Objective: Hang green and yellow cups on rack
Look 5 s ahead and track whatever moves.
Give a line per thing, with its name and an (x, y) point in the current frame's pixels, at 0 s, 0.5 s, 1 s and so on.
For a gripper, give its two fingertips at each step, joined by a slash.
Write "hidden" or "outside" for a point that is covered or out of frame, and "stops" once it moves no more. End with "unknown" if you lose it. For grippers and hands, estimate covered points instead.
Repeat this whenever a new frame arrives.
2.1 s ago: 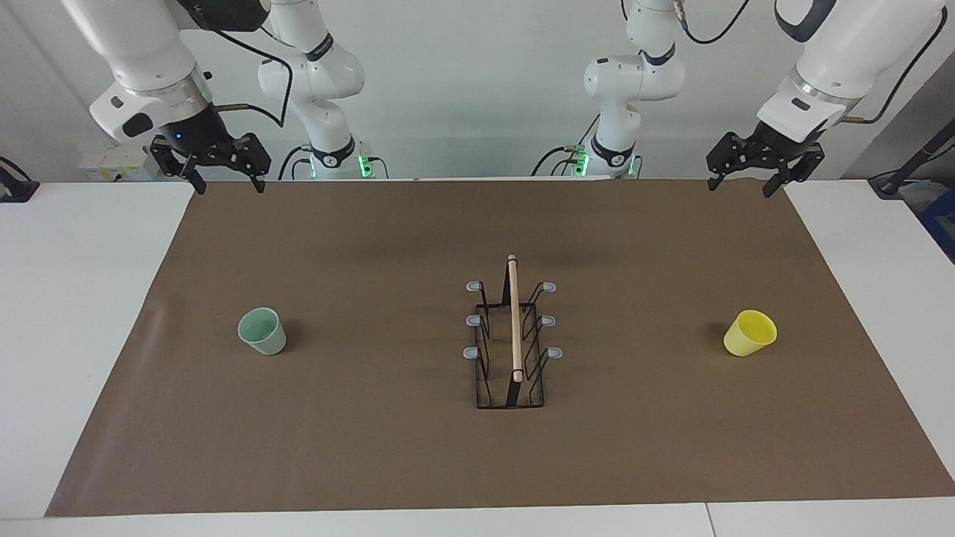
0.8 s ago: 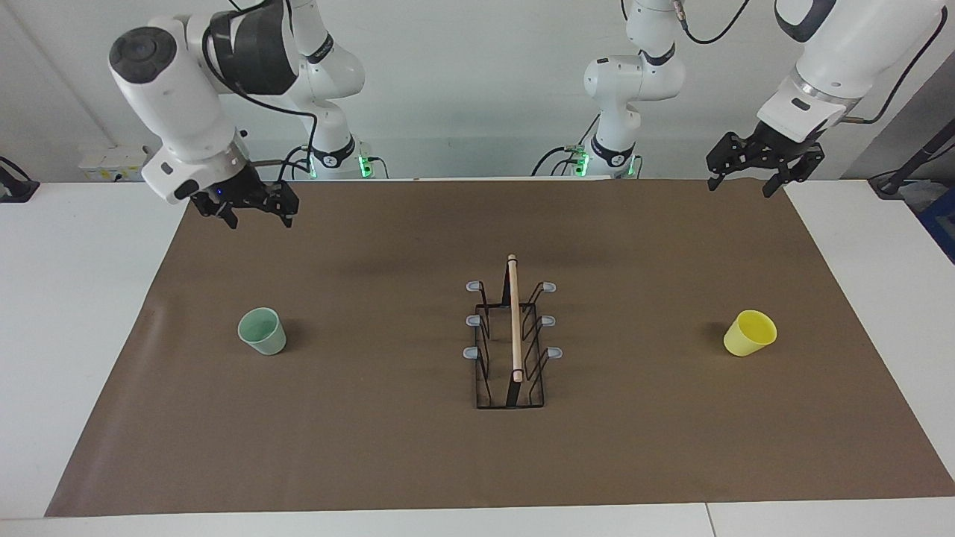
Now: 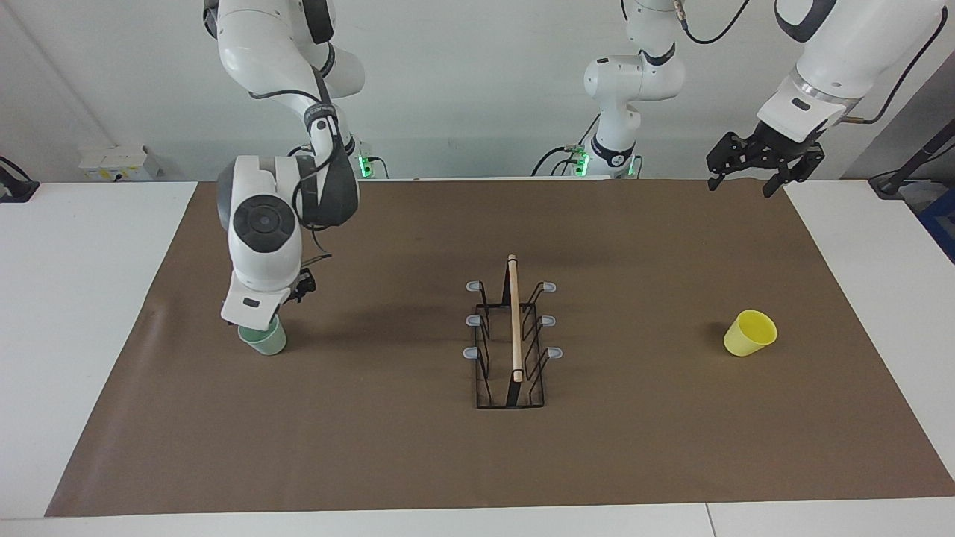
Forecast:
green cup: (263, 331) (263, 331) (263, 331) (261, 331) (258, 330) (270, 329) (306, 318) (350, 305) (399, 291) (433, 279) (451, 271)
robot's left gripper: (714, 186)/(765, 192) (714, 186)/(765, 192) (714, 186)/(765, 192) (714, 186)/(765, 192) (713, 185)/(764, 190) (708, 186)/(759, 192) (720, 208)/(770, 213) (752, 274)/(799, 272) (783, 327)/(820, 315) (808, 352)/(829, 328) (811, 357)/(806, 323)
robot's right gripper: (248, 319)/(294, 300) (273, 350)/(294, 314) (269, 354)/(277, 316) (264, 353)/(269, 315) (255, 353)/(258, 326) (263, 354)/(274, 327) (296, 335)/(316, 311) (346, 320)/(367, 293) (397, 311)/(418, 281) (433, 303)/(456, 274) (448, 293)/(473, 264)

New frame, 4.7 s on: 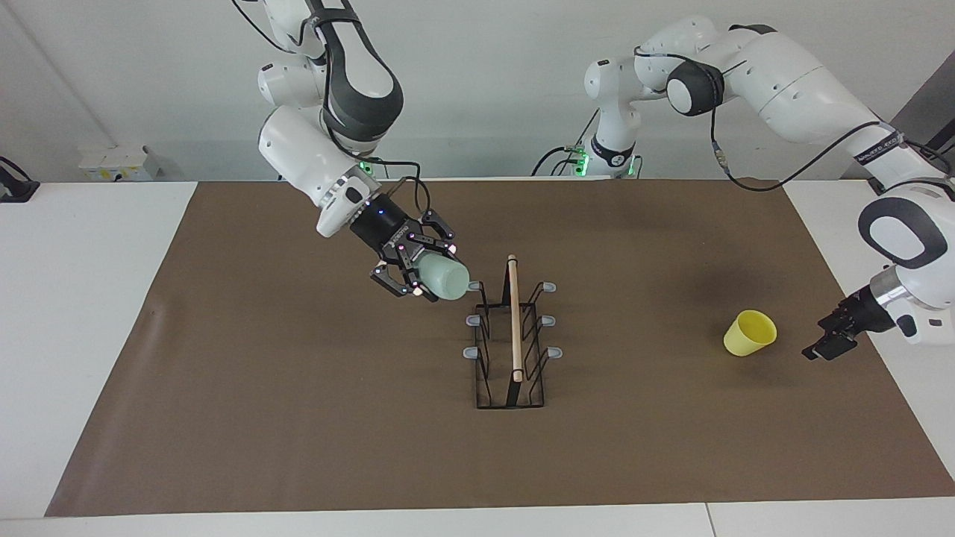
green cup: (442, 276) (456, 269) (469, 262) (479, 254) (477, 261) (474, 271) (472, 281) (476, 291) (474, 297) stops
yellow cup: (749, 333) (749, 333) (749, 333) (749, 333) (749, 333) (749, 333) (749, 333) (735, 340) (735, 325) (722, 294) (681, 270)
robot's left gripper: (809, 354)/(823, 327) (809, 356)/(798, 321) (797, 345)/(772, 310) (780, 346)/(748, 315) (770, 342)/(736, 313) (761, 350)/(724, 323) (759, 355)/(722, 329) (748, 363)/(713, 337) (744, 357)/(717, 338) (737, 311)/(720, 293) (683, 288)/(684, 271)
robot's right gripper: (437, 300)/(461, 271) (452, 291)/(477, 263) (469, 284)/(491, 256) (481, 273)/(501, 244) (479, 279)/(497, 251) (476, 292)/(494, 265) (474, 298)/(491, 273) (469, 304)/(493, 270) (464, 298)/(490, 264) (414, 293)/(446, 262) (364, 307)/(394, 273)

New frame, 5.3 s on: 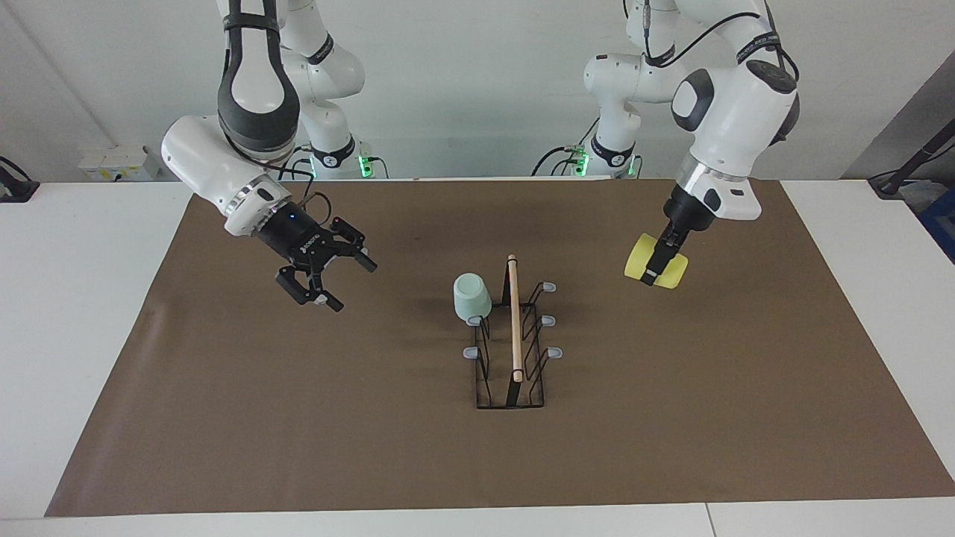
yellow cup: (655, 263) (618, 265) (592, 275) (570, 278) (558, 282) (547, 282) (545, 299) stops
robot's left gripper: (649, 282)/(658, 267) (611, 282)/(630, 268) (580, 293)/(606, 281) (560, 296)/(585, 285) (552, 299)/(575, 287) (541, 297)/(563, 285) (535, 291)/(563, 276) (557, 289)/(593, 271) (625, 267)/(669, 255) (683, 222)/(736, 224) (710, 200)/(765, 205)
robot's right gripper: (344, 308)/(374, 272) (299, 313)/(333, 278) (241, 305)/(289, 281) (206, 264)/(265, 255) (220, 216)/(274, 218) (201, 200)/(253, 205) (183, 179)/(235, 185) (190, 185)/(243, 189) (200, 191)/(254, 193) stops

